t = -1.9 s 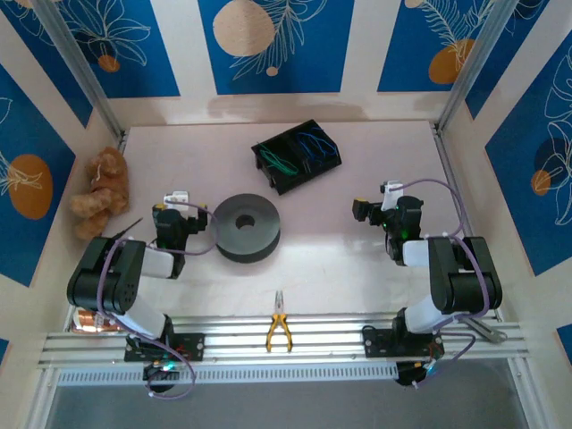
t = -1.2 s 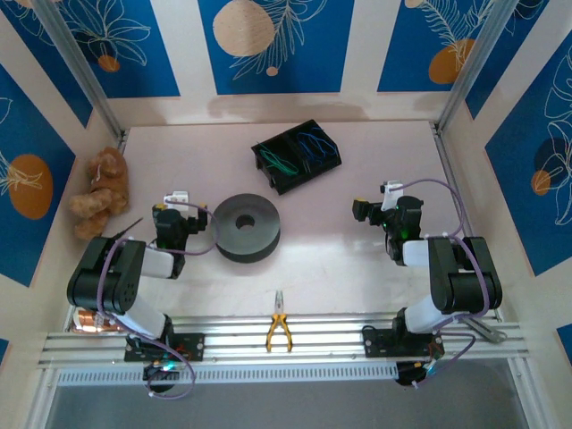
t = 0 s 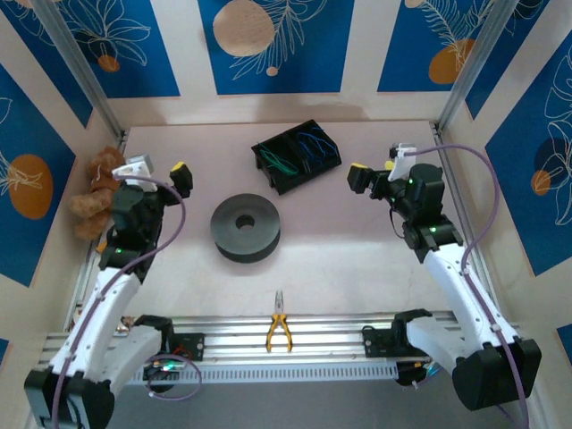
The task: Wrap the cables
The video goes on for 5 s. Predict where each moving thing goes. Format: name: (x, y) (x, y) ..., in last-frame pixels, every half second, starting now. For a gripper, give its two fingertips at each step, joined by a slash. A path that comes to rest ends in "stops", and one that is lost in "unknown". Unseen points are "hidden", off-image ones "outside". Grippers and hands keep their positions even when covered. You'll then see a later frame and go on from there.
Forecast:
dark gray spool: (246, 227) (246, 227) (246, 227) (249, 226) (256, 223) (263, 220) (269, 219) (274, 216) (250, 200) (239, 202) (244, 199)
green cable: (277, 161) (277, 161) (277, 161) (278, 158) (279, 151) (280, 144) (303, 156) (327, 184) (334, 198) (330, 206) (321, 210)
robot's left gripper: (146, 172)/(181, 165) (174, 216)/(201, 206) (203, 229)/(225, 215) (212, 228)/(233, 213) (224, 226)/(238, 212) (234, 216)/(238, 211) (236, 216)/(240, 211) (250, 209)/(250, 209) (234, 184)/(234, 184) (246, 191)/(247, 191) (248, 185)/(258, 186)
robot's right gripper: (354, 166)/(385, 165) (344, 190)/(364, 195) (287, 180)/(298, 178) (275, 167)/(285, 163) (276, 167)/(282, 164) (277, 152)/(277, 152) (303, 141)/(303, 141) (331, 192)/(331, 192) (337, 201)/(338, 201) (334, 208)/(335, 208) (325, 212)/(325, 212)

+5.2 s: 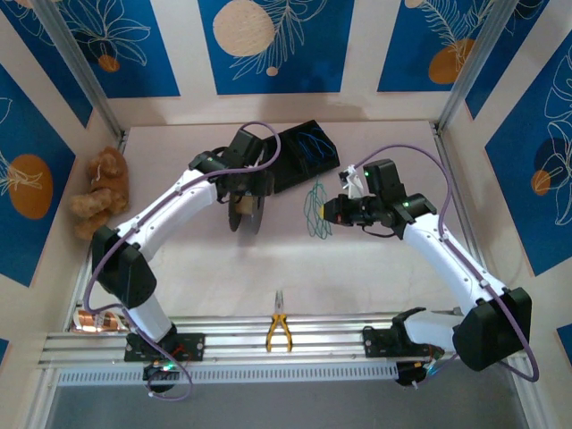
green cable: (317, 211) (316, 205) (315, 198) (313, 194) (311, 197) (313, 198) (322, 194) (316, 197) (313, 202) (309, 206) (304, 210)
robot's left gripper: (249, 185)/(267, 186) (250, 181)/(274, 182) (261, 191)/(278, 189) (282, 201)/(290, 199) (300, 203)/(300, 203) (295, 203)/(295, 203) (281, 209)/(293, 207) (282, 199)/(293, 198) (293, 188)/(293, 188) (288, 183)/(288, 183) (284, 187)/(285, 187)
robot's right gripper: (321, 214)/(322, 214) (318, 215)/(319, 215) (321, 207)/(321, 207) (324, 198)/(324, 198) (318, 203)/(318, 203) (329, 203)/(329, 204) (336, 200)/(336, 200) (330, 201)/(330, 201) (324, 208)/(325, 208) (334, 194)/(341, 194) (334, 177)/(339, 178)

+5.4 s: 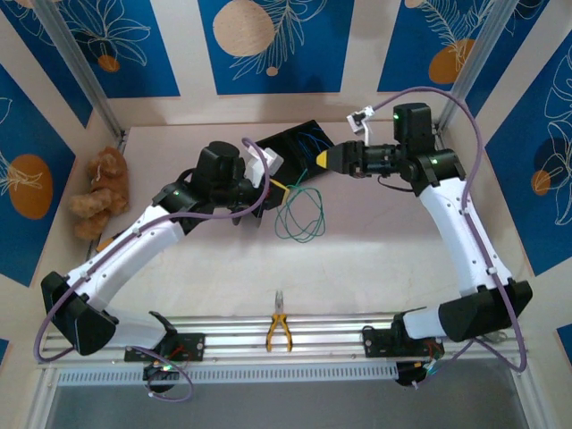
green cable: (300, 213) (303, 216) (303, 216) (293, 195) (293, 190) (297, 190) (293, 190) (290, 189) (294, 193) (299, 199) (298, 199)
robot's left gripper: (288, 193)/(288, 193) (292, 196)/(292, 196) (290, 196)/(291, 196) (267, 180)/(268, 180) (275, 170)/(276, 170) (280, 173)/(280, 173) (282, 173)/(282, 173) (275, 173)/(276, 173) (275, 179)/(275, 179) (280, 181)/(280, 181) (283, 180)/(283, 180)
robot's right gripper: (318, 161)/(324, 163) (296, 176)/(303, 177) (308, 177)/(308, 177) (379, 176)/(379, 176) (367, 159)/(378, 167) (302, 193)/(307, 193) (277, 201)/(283, 202) (294, 195)/(294, 195) (301, 184)/(304, 185) (296, 174)/(301, 178) (284, 182)/(290, 186)

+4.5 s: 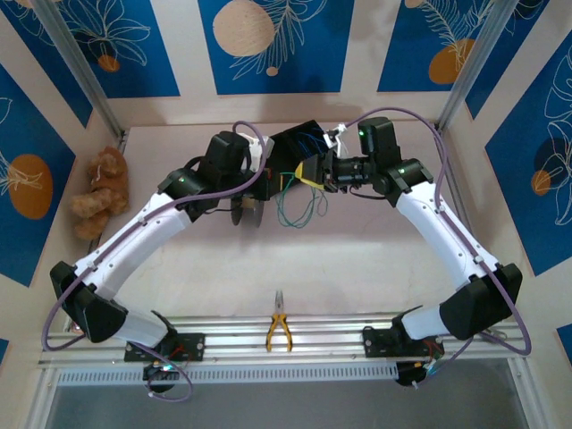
green cable: (299, 199) (298, 199) (297, 197) (305, 196) (320, 195) (324, 183) (328, 173) (350, 186) (349, 186) (329, 177) (310, 169)
robot's left gripper: (280, 181)/(280, 181) (283, 181)/(283, 181) (283, 179)/(283, 179) (269, 175)/(269, 175) (267, 180)/(267, 180) (278, 162)/(278, 162) (299, 162)/(299, 162) (319, 169)/(319, 169) (324, 182)/(324, 182) (271, 163)/(305, 181) (244, 157)/(269, 155)
robot's right gripper: (296, 174)/(301, 178) (284, 182)/(290, 186) (283, 189)/(284, 190) (313, 181)/(314, 181) (321, 189)/(321, 189) (340, 191)/(341, 194) (353, 166)/(356, 175) (350, 153)/(349, 172) (349, 159)/(348, 164) (345, 152)/(346, 152) (315, 181)/(316, 180)

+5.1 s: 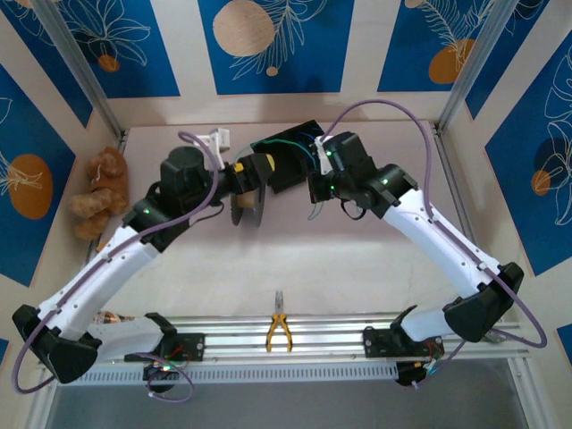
green cable: (306, 167) (329, 172) (329, 192) (304, 207) (304, 213) (312, 214) (319, 214) (325, 213) (325, 206) (323, 201) (310, 206)
robot's left gripper: (251, 166)/(272, 160) (275, 159)/(290, 142) (282, 139)/(282, 139) (294, 127)/(294, 127) (309, 130)/(309, 130) (311, 131)/(311, 131) (280, 146)/(298, 134) (237, 171)/(260, 157) (267, 166)/(280, 153) (270, 165)/(280, 154) (274, 159)/(274, 159)
robot's right gripper: (314, 181)/(314, 180) (312, 179)/(313, 179) (314, 197)/(315, 197) (314, 201)/(333, 188) (309, 184)/(318, 180) (297, 185)/(301, 182) (301, 188)/(301, 188) (302, 200)/(302, 200) (292, 206)/(292, 206) (297, 202)/(297, 202) (300, 206)/(300, 206)

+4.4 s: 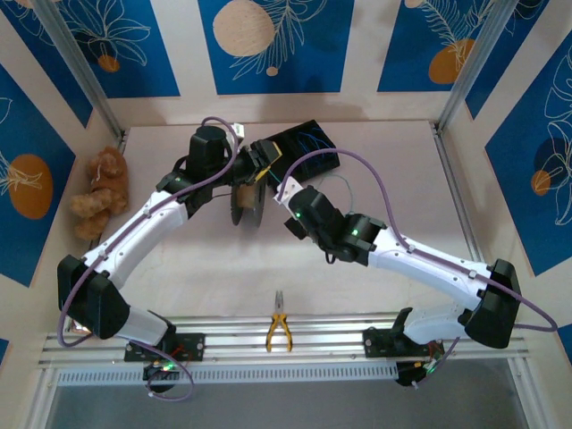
green cable: (325, 200) (313, 205) (300, 209) (310, 225) (301, 229) (297, 235) (310, 232) (324, 229) (325, 228) (317, 235) (310, 234)
robot's left gripper: (270, 165)/(281, 153) (274, 159)/(274, 158) (275, 152)/(275, 152) (286, 151)/(286, 151) (291, 150)/(291, 150) (283, 152)/(293, 147) (208, 165)/(239, 156) (227, 192)/(240, 189) (235, 192)/(248, 187) (231, 186)/(243, 180) (224, 183)/(253, 169)
robot's right gripper: (296, 202)/(297, 202) (300, 205)/(301, 205) (301, 205)/(310, 198) (291, 208)/(306, 192) (283, 201)/(289, 193) (280, 196)/(280, 196) (289, 204)/(290, 203) (293, 210)/(293, 210) (291, 215)/(291, 215) (286, 226)/(287, 226) (279, 220)/(279, 219)

